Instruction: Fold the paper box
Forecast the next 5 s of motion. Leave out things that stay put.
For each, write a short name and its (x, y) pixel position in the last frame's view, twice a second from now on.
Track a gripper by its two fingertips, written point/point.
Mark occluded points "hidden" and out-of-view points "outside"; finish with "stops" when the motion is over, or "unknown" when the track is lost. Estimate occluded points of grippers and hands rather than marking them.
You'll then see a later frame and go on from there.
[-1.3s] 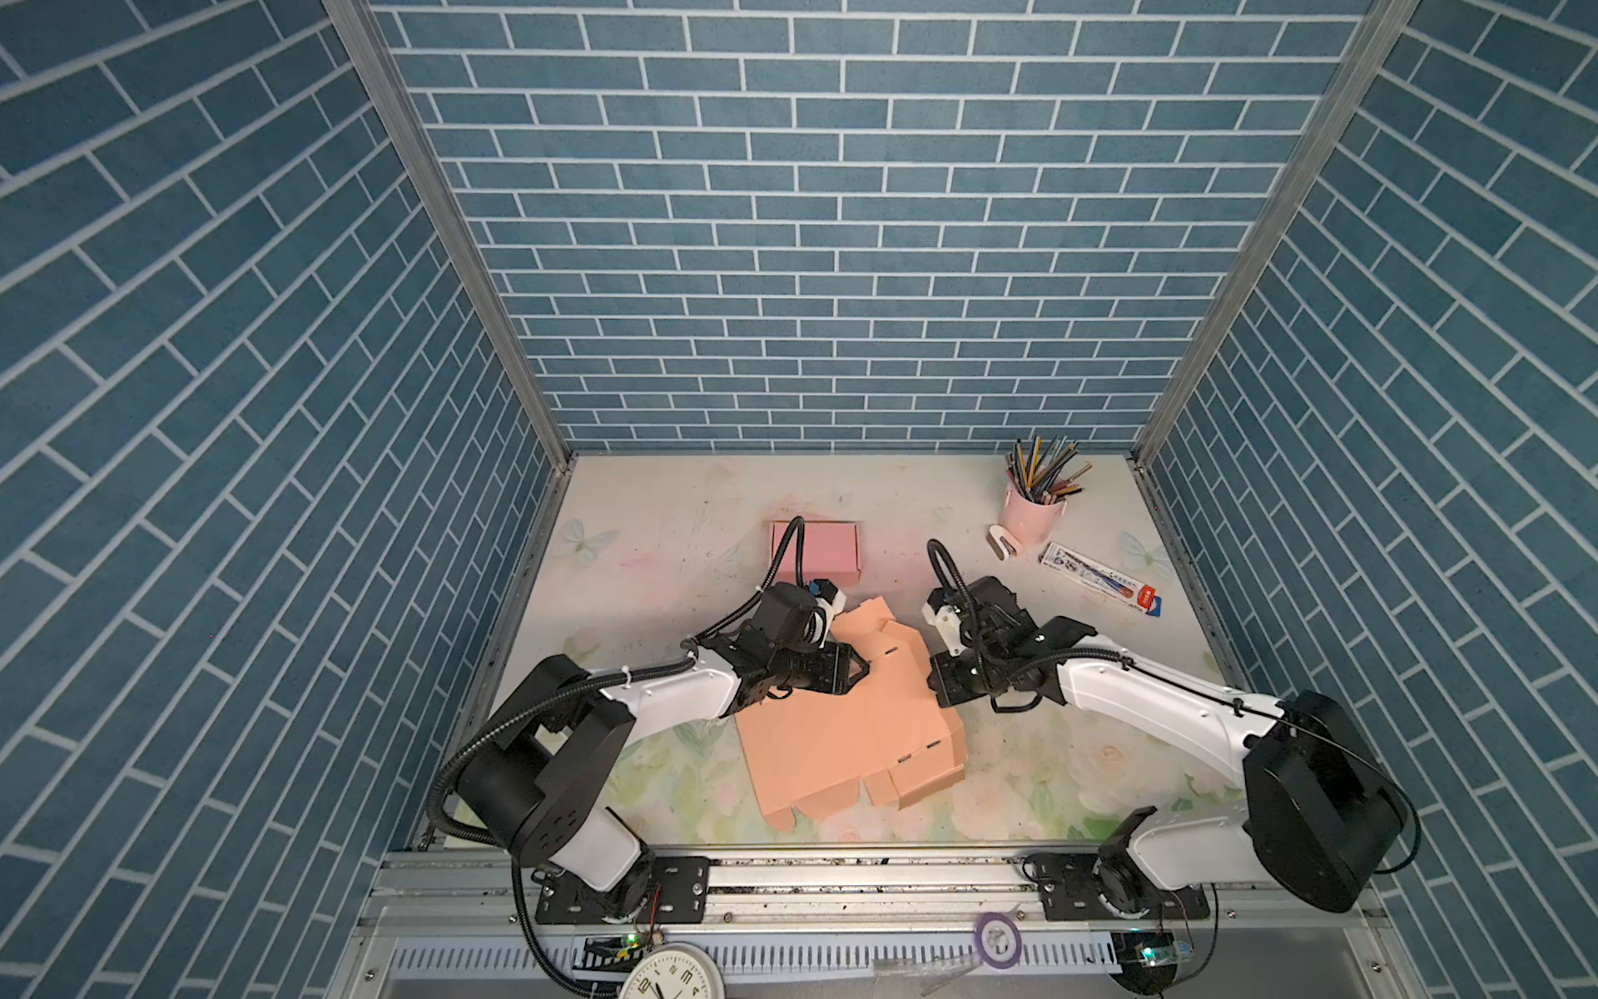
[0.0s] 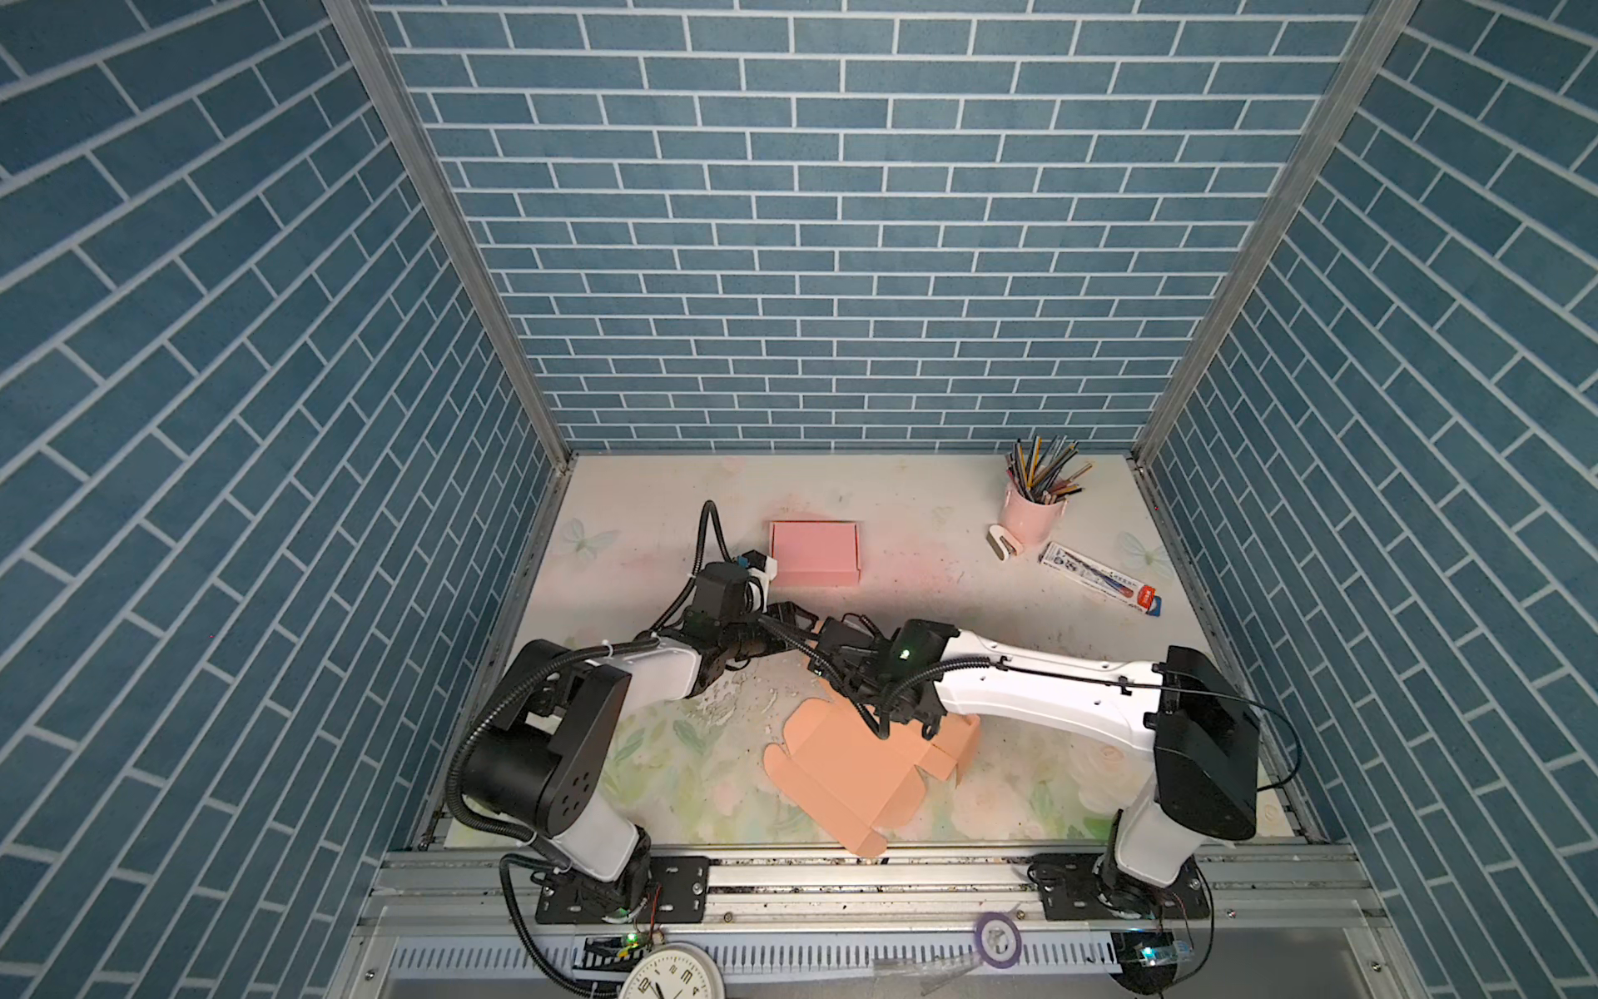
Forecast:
robot's left gripper: (799, 625)/(817, 621) (808, 644)/(826, 640) (812, 663)/(830, 661) (811, 691)/(832, 696) (807, 694)/(833, 703) (813, 699)/(839, 711) (823, 692)/(842, 702) (827, 692)/(837, 697) (823, 688)/(830, 692) (819, 685)/(826, 688) (829, 677)/(836, 681)
robot's right gripper: (907, 661)/(907, 660) (904, 652)/(904, 651) (893, 651)/(894, 650) (892, 656)/(892, 655) (890, 665)/(890, 664) (885, 669)/(885, 668) (884, 672)/(884, 672) (884, 677)/(884, 676) (868, 697)/(875, 678) (856, 633)/(875, 616) (857, 621)/(874, 614)

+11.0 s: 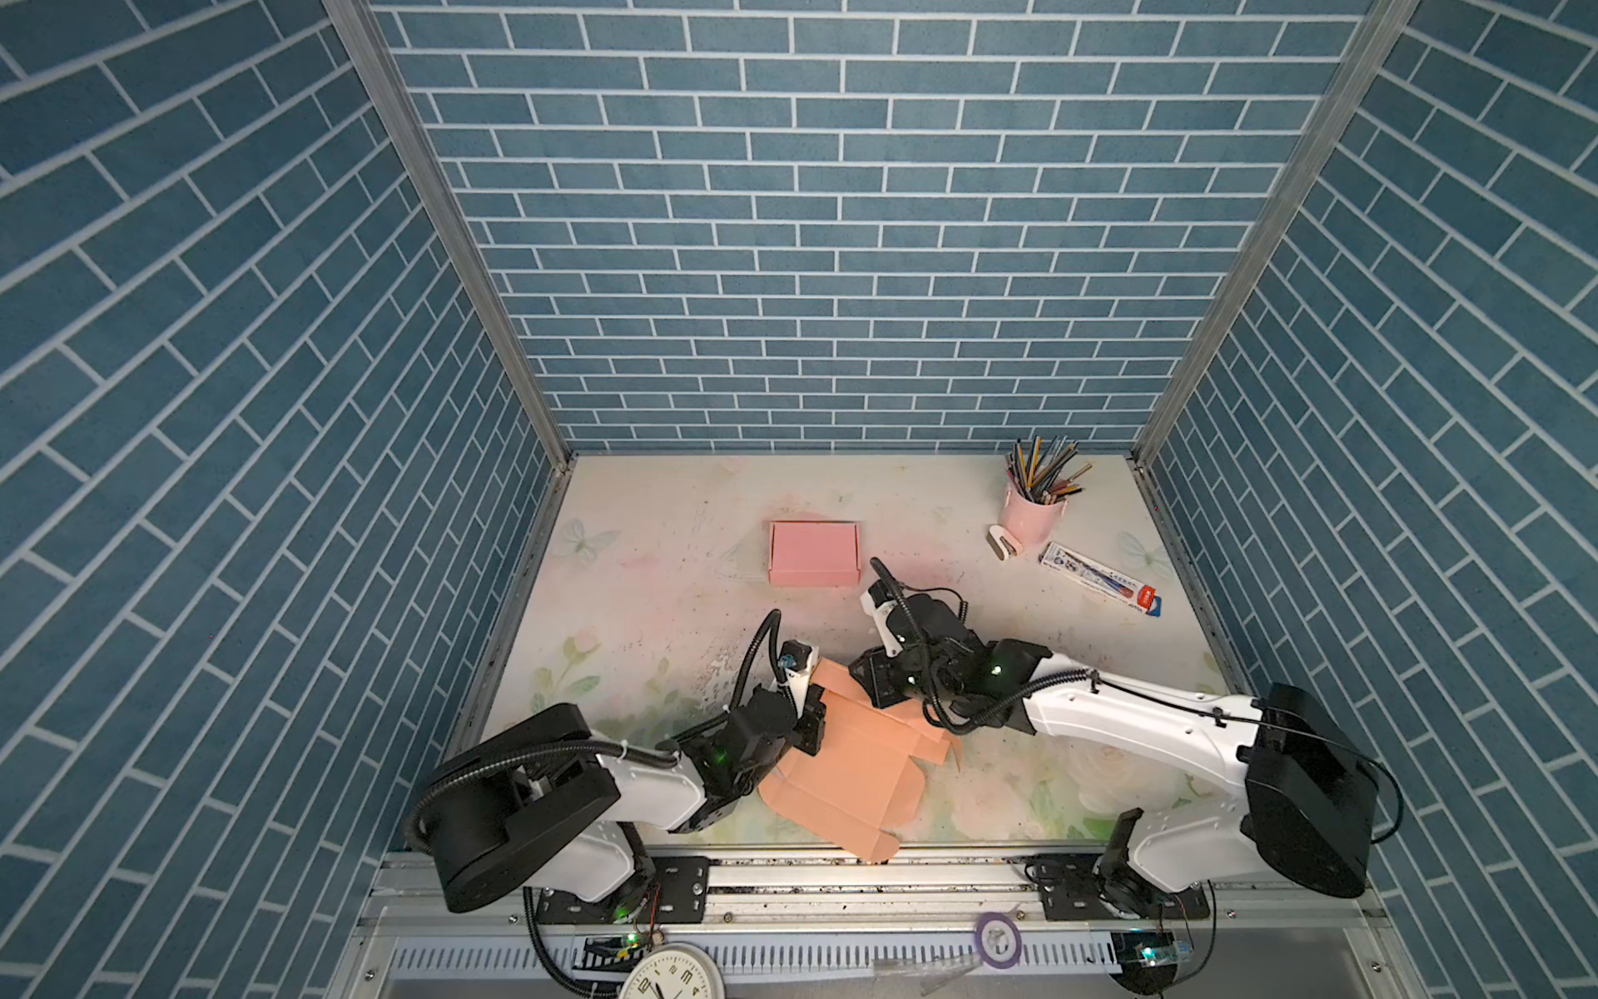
salmon paper box: (854, 754) (835, 710) (827, 704) (825, 704) (813, 683) (805, 653) stops
robot's left gripper: (821, 680)/(824, 682) (788, 641)/(791, 641) (778, 646)/(781, 646) (780, 648)/(783, 648) (765, 637)/(768, 636) (746, 610)/(748, 610) stops
robot's right gripper: (851, 670)/(863, 666) (885, 631)/(887, 630) (886, 646)/(886, 645) (875, 640)/(875, 639) (867, 627)/(878, 621) (915, 626)/(936, 614) (884, 617)/(902, 603) (877, 606)/(890, 594) stops

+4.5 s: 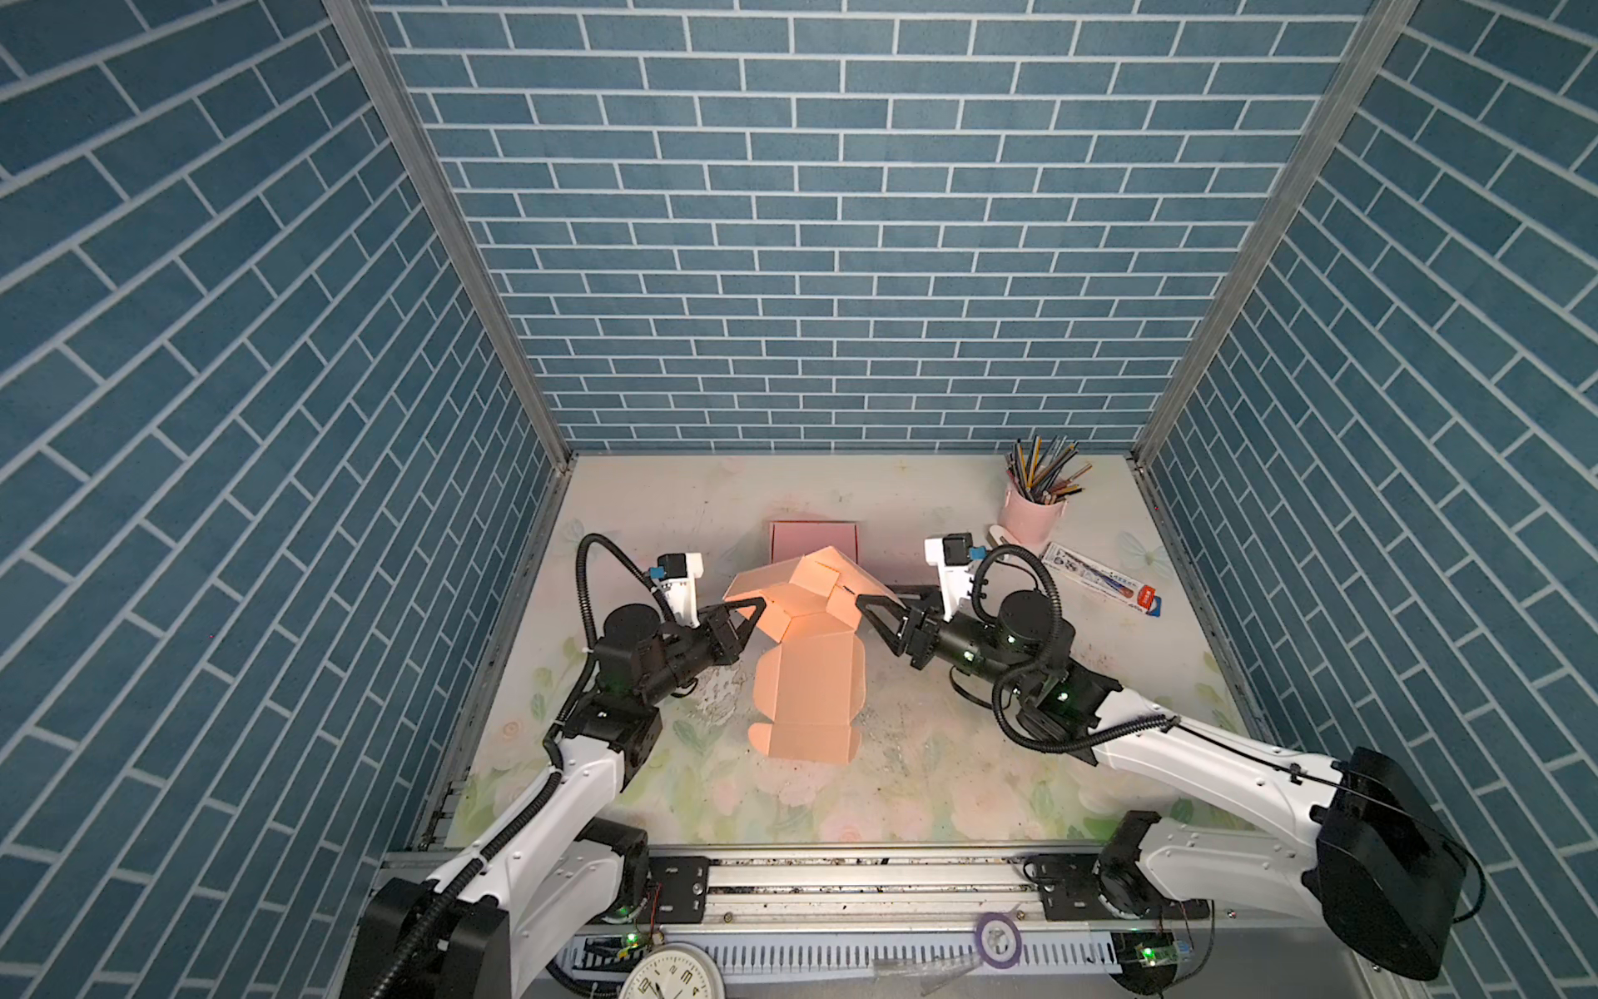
salmon paper box: (807, 644) (804, 644) (803, 650) (811, 668) (813, 676) stops
robot's left gripper: (762, 602)/(764, 602) (756, 607)/(759, 606) (751, 612)/(754, 611) (773, 630)/(776, 629) (776, 634)/(779, 633) (774, 633)/(777, 632) (769, 638)/(772, 636) stops
robot's right gripper: (861, 597)/(874, 589) (869, 605)/(883, 597) (914, 615)/(929, 606) (893, 608)/(906, 597) (869, 622)/(878, 611) (850, 628)/(860, 616) (837, 623)/(851, 612) (816, 623)/(831, 612) (838, 626)/(855, 612) (888, 592)/(905, 581) (855, 612)/(867, 601)

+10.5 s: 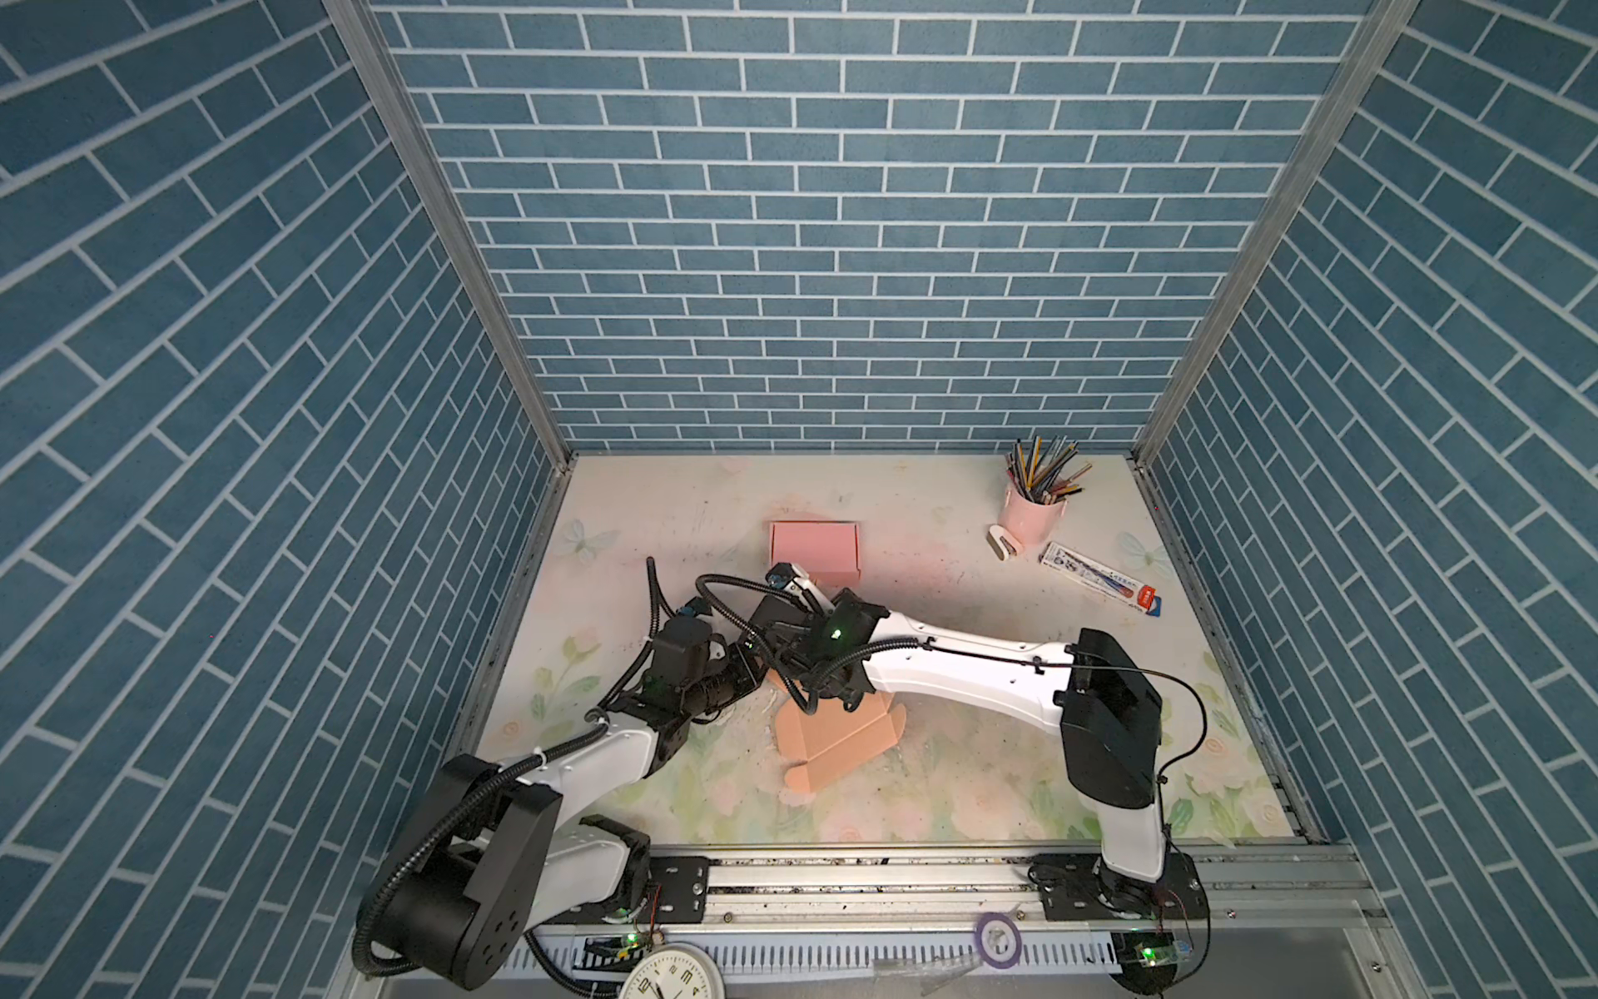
salmon paper box: (824, 689) (826, 689) (826, 692) (822, 692) (824, 692) (824, 694) (829, 691) (836, 686) (846, 701) (856, 716) (861, 722)
robot's left gripper: (770, 658)/(772, 656) (771, 656)/(773, 655) (769, 660)/(771, 659) (767, 657)/(769, 655) (767, 657)/(769, 655) (768, 656)/(770, 655) (767, 654)/(770, 653) (772, 643)/(774, 642) (804, 644)/(807, 644) (817, 648)/(821, 649) (830, 654)/(833, 655)
robot's right gripper: (845, 608)/(847, 606) (847, 607)/(849, 605) (845, 611)/(847, 609) (842, 615)/(846, 610) (844, 609)/(846, 607) (841, 613)/(850, 604) (820, 618)/(840, 600) (842, 603)/(877, 585) (871, 594)/(904, 582) (886, 599)/(917, 589) (890, 602)/(922, 592)

